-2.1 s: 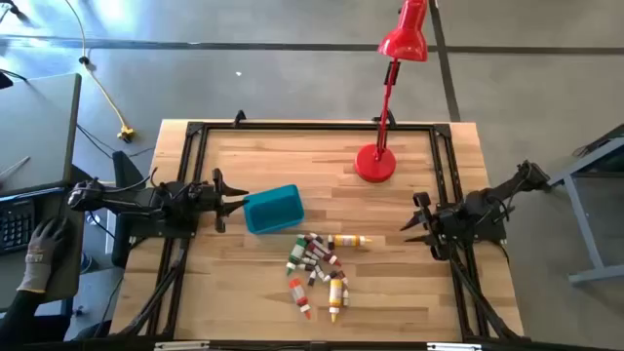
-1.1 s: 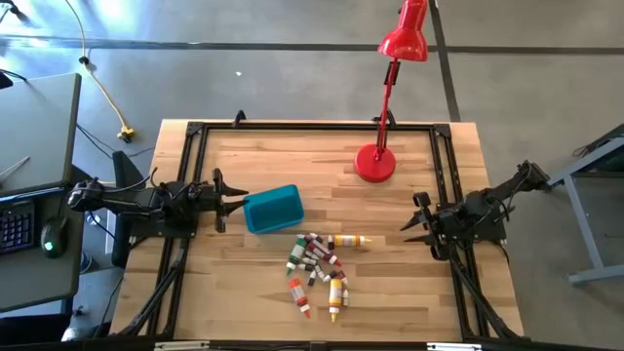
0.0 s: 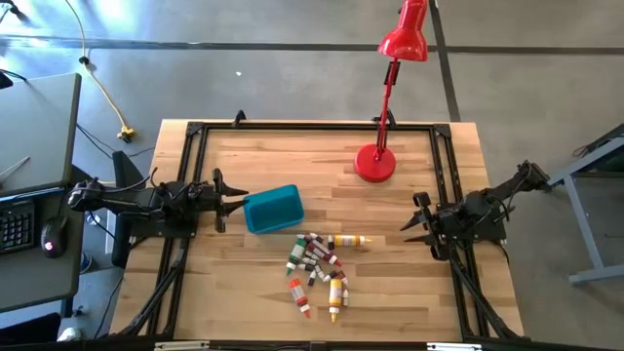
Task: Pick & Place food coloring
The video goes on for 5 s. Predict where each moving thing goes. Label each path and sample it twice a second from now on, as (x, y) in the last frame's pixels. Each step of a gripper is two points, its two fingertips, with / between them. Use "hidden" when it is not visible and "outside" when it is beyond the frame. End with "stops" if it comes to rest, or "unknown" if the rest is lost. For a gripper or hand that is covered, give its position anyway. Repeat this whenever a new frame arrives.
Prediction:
robot's right gripper: (404, 240)/(400, 231) (404, 240)/(400, 231) (404, 240)/(400, 231) (404, 240)/(400, 231) (404, 240)/(400, 231) (404, 240)/(400, 231) (404, 240)/(400, 231) (404, 240)/(400, 231) (401, 233)/(399, 223) (414, 208)/(416, 198) (392, 205)/(392, 195)

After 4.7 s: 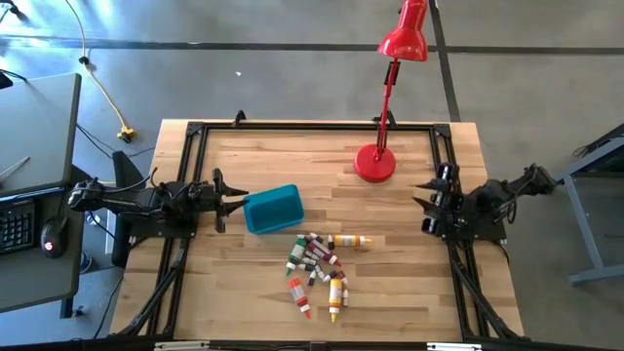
yellow food coloring bottle: (350, 241) (350, 241) (350, 241) (350, 241) (350, 241) (350, 241) (350, 241) (349, 239) (340, 231) (331, 223) (321, 204)
small dark-capped white bottle: (331, 242) (331, 242) (331, 242) (331, 242) (331, 242) (331, 242) (331, 242) (331, 242) (335, 239) (339, 236) (348, 232)
robot's right gripper: (413, 197)/(415, 187) (377, 211)/(377, 201) (363, 225)/(362, 216) (358, 239)/(357, 227) (364, 246)/(364, 234) (363, 248)/(362, 236) (360, 247)/(360, 236) (361, 246)/(360, 237) (354, 246)/(353, 238) (350, 234)/(349, 226) (335, 202)/(333, 195)

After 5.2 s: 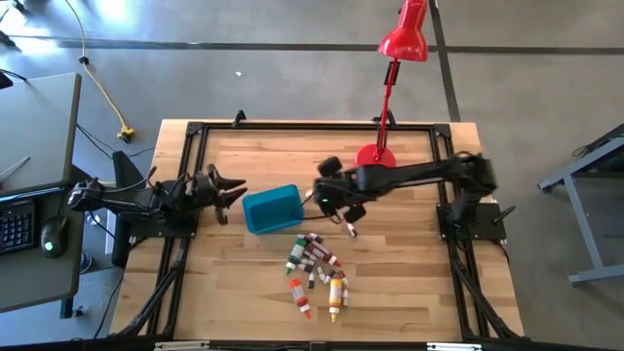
yellow food coloring bottle: (316, 193) hidden (300, 172) (293, 191) (290, 201) (297, 200) (304, 200) (304, 197) (299, 199) hidden (299, 200)
robot's right gripper: (334, 191)/(331, 185) (313, 176)/(307, 173) (311, 168)/(304, 167) (304, 185)/(297, 185) (302, 196)/(295, 196) (308, 201)/(301, 201) (311, 195)/(303, 195) (309, 192)/(300, 193) (308, 186)/(299, 187) (313, 175)/(306, 173) (331, 239)/(329, 229)

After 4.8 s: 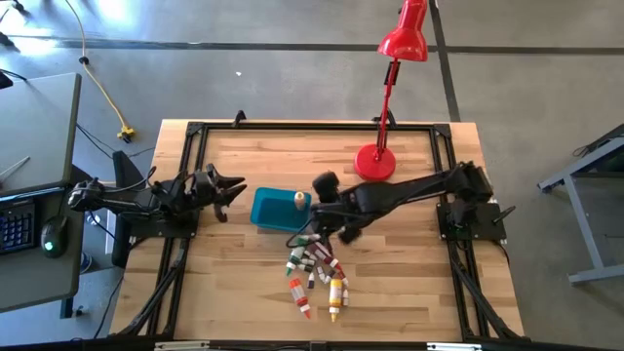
robot's left gripper: (245, 180)/(247, 186) (247, 192)/(246, 199) (266, 219)/(263, 227) (279, 262)/(274, 268) (298, 272)/(288, 283) (303, 298)/(291, 310) (314, 307)/(302, 318) (308, 302)/(296, 312) (304, 299)/(292, 308) (306, 295)/(294, 303) (303, 295)/(296, 301)
robot's right gripper: (329, 215)/(325, 206) (343, 242)/(340, 232) (344, 240)/(344, 231) (349, 228)/(352, 220) (348, 226)/(350, 218) stops

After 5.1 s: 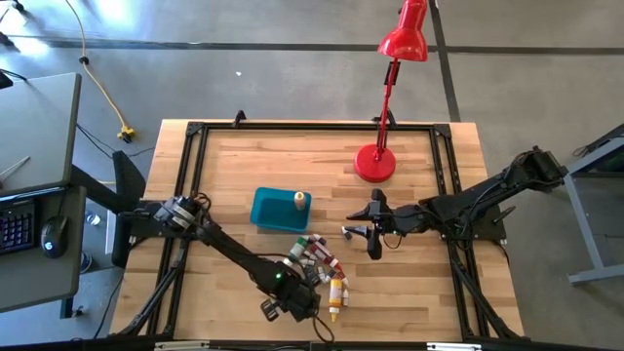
orange food coloring bottle: hidden (319, 301) (294, 262) (285, 228) (293, 212) (297, 208) (296, 209) (300, 210) (305, 211) (307, 212) (302, 220)
robot's left gripper: (304, 296)/(298, 301) (318, 298)/(313, 304) (300, 255)/(297, 264) (293, 222)/(292, 231) (290, 196)/(291, 203) (301, 202)/(304, 209) (297, 202)/(302, 207) (301, 204)/(306, 209) (311, 205)/(315, 210) (311, 206)/(316, 213) (314, 208)/(321, 219)

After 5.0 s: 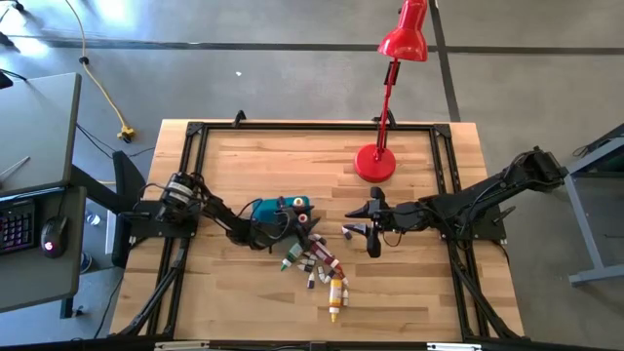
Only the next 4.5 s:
robot's left gripper: (314, 208)/(321, 219) (315, 202)/(322, 214) (292, 200)/(297, 210) (285, 213)/(285, 214) (293, 215)/(293, 215) (296, 208)/(296, 208) (297, 208)/(297, 208) (303, 209)/(303, 209) (300, 210)/(300, 210) (298, 212)/(298, 212)

